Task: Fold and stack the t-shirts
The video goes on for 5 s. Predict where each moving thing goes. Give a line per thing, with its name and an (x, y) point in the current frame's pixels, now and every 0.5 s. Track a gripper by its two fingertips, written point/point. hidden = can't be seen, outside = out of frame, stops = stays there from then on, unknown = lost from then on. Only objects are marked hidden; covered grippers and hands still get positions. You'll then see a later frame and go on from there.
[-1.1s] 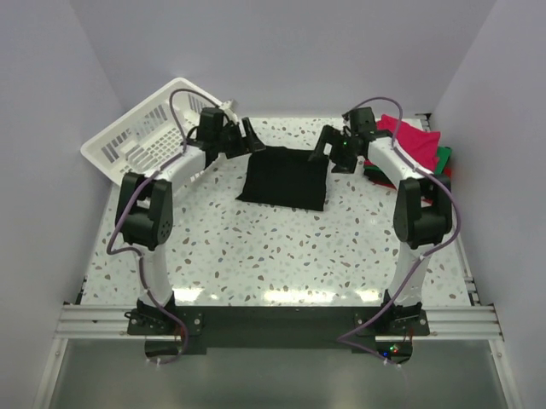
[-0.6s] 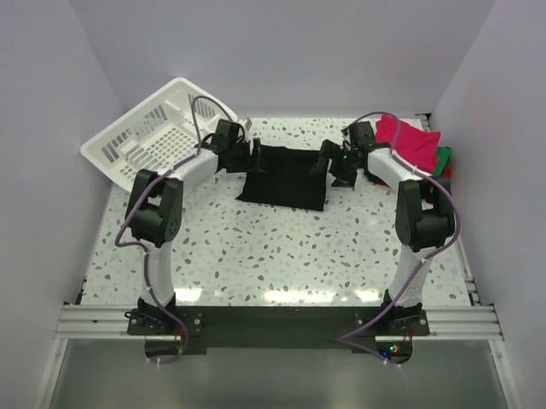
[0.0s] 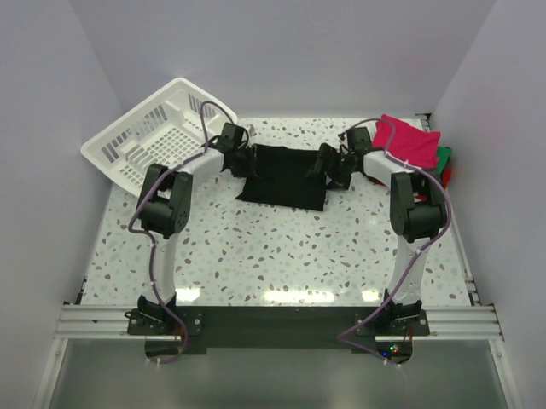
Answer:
folded black t-shirt: (285, 178) (285, 177) (283, 176) (288, 175) (320, 161) (347, 152) (375, 135) (392, 125) (401, 130) (404, 142) (404, 142)
robot's left gripper: (251, 176)/(259, 176) (252, 176)/(258, 176) (253, 176)/(259, 175) (248, 177)/(264, 176) (244, 171)/(262, 169) (241, 184)/(258, 182) (240, 187)/(257, 184) (242, 189)/(260, 187) (242, 192)/(260, 190) (240, 184)/(259, 184) (228, 184)/(249, 184)
robot's right gripper: (306, 177)/(326, 188) (301, 173)/(317, 184) (296, 179)/(303, 183) (304, 181)/(305, 181) (341, 152)/(341, 152) (366, 144)/(367, 145) (394, 125)/(395, 125) (406, 113)/(407, 114) (418, 130)/(419, 130) (422, 149)/(450, 162) (415, 148)/(446, 162)

